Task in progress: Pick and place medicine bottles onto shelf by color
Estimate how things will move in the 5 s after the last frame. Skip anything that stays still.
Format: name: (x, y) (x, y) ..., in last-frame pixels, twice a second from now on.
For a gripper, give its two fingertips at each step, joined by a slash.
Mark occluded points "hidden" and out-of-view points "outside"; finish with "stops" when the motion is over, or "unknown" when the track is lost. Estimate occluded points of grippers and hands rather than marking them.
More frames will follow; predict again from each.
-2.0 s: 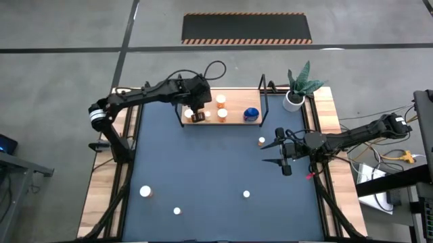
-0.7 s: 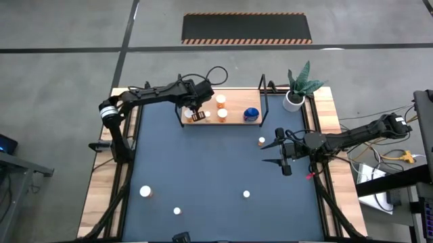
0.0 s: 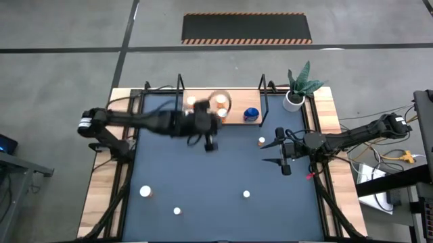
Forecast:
robot's left gripper: (224, 125)/(224, 125) (235, 163)/(235, 163) (231, 169)/(231, 169) (227, 170)/(227, 170) (209, 165)/(209, 165) (196, 157)/(196, 157) (182, 144)/(182, 144) (175, 141)/(175, 141) stops
robot's right gripper: (261, 159)/(260, 149) (262, 155)/(261, 145) (261, 154)/(259, 145) (258, 155)/(256, 146) (242, 159)/(241, 149) (226, 155)/(226, 146) (201, 115)/(201, 114) (197, 97)/(197, 97) (200, 97)/(200, 97) (197, 101)/(197, 101) (197, 101)/(197, 101)

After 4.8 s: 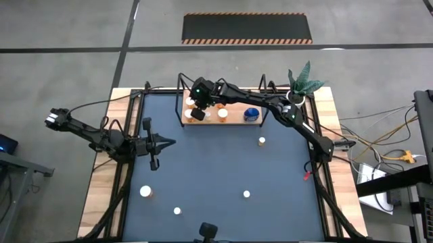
small orange bottle with white cap: (261, 142) (261, 142) (261, 142) (261, 142) hidden (261, 142) (261, 142) (261, 142) (261, 142) (260, 142) (249, 143)
robot's left gripper: (176, 141)/(176, 141) (176, 141)/(176, 141) (178, 141)/(178, 141) (182, 142)/(182, 142) stops
robot's right gripper: (197, 101)/(197, 101) (197, 103)/(197, 103) (216, 140)/(216, 140) (239, 174)/(239, 174) (253, 155)/(255, 150) (255, 150)/(257, 142) (260, 141)/(265, 134) (259, 144)/(264, 137) (259, 144)/(263, 138) (260, 143)/(262, 139) (252, 147)/(254, 143)

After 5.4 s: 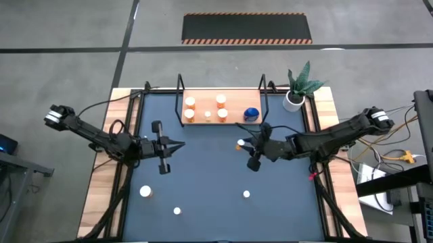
small orange bottle with white cap: (240, 144) (224, 126) (207, 108) (202, 101) (203, 101) (204, 102) hidden hidden (207, 105) stops
robot's left gripper: (185, 143)/(185, 143) (180, 142)/(180, 142) (178, 140)/(178, 140) (177, 140)/(177, 140) (177, 140)/(177, 140) (177, 140)/(177, 140) (177, 140)/(177, 140) (177, 140)/(177, 140) (177, 140)/(177, 140) (177, 139)/(177, 139) (182, 142)/(182, 142)
robot's right gripper: (240, 145)/(242, 141) (210, 135)/(212, 130) (200, 106)/(203, 103) (203, 97)/(206, 94) (205, 100)/(207, 97) (205, 102)/(207, 99) (205, 103)/(208, 100) (205, 104)/(209, 99) (209, 101)/(212, 96) (229, 138)/(230, 132) (251, 174)/(251, 163)

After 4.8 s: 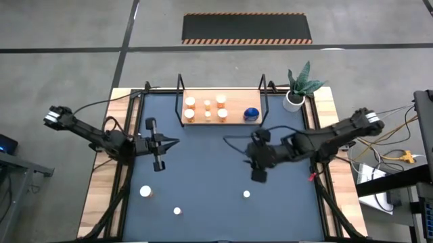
small orange bottle with white cap: (246, 194) (246, 194) (246, 194) (246, 194) (246, 194) (246, 194) (246, 194) (239, 182) (215, 148) (200, 117) (199, 102)
robot's left gripper: (179, 140)/(179, 140) (186, 143)/(186, 143) (187, 143)/(187, 143) (187, 143)/(187, 143) (186, 143)/(186, 143) (186, 143)/(186, 143) (186, 143)/(186, 143) (182, 139)/(182, 139) (180, 141)/(180, 141) (170, 140)/(170, 140) (168, 139)/(168, 139)
robot's right gripper: (243, 160)/(244, 153) (257, 189)/(255, 176) (254, 198)/(251, 186) (251, 198)/(248, 186) (246, 200)/(243, 188) (244, 198)/(242, 191) (244, 197)/(243, 192) (237, 185)/(236, 180) (212, 149)/(213, 144) (197, 117)/(199, 112) (191, 93)/(194, 88)

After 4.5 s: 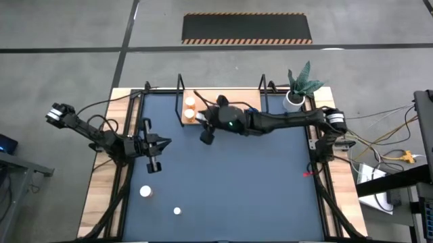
small orange bottle with white cap: (200, 117) (199, 102) (199, 87) (201, 89) (203, 91) (204, 92) hidden hidden (206, 94) stops
robot's right gripper: (197, 117)/(199, 112) (191, 93)/(194, 88) (195, 85)/(198, 81) (199, 88)/(202, 85) (201, 91)/(203, 87) (201, 93)/(204, 88) (201, 90)/(205, 84) (207, 86)/(207, 85) (205, 88)/(205, 88) stops

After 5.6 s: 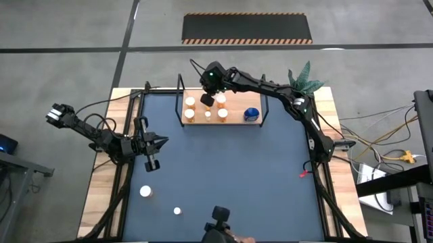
robot's left gripper: (167, 139)/(167, 139) (169, 140)/(169, 140) (178, 145)/(178, 145) (199, 164)/(199, 164) (179, 192)/(179, 192) (157, 191)/(160, 193) (141, 188)/(155, 192) (139, 188)/(152, 192) (139, 190)/(150, 194) (145, 195)/(153, 198) (188, 192)/(194, 198)
robot's right gripper: (204, 87)/(204, 87) (202, 101)/(202, 101) (226, 146)/(226, 146) (246, 163)/(246, 163) (249, 163)/(249, 163) stops

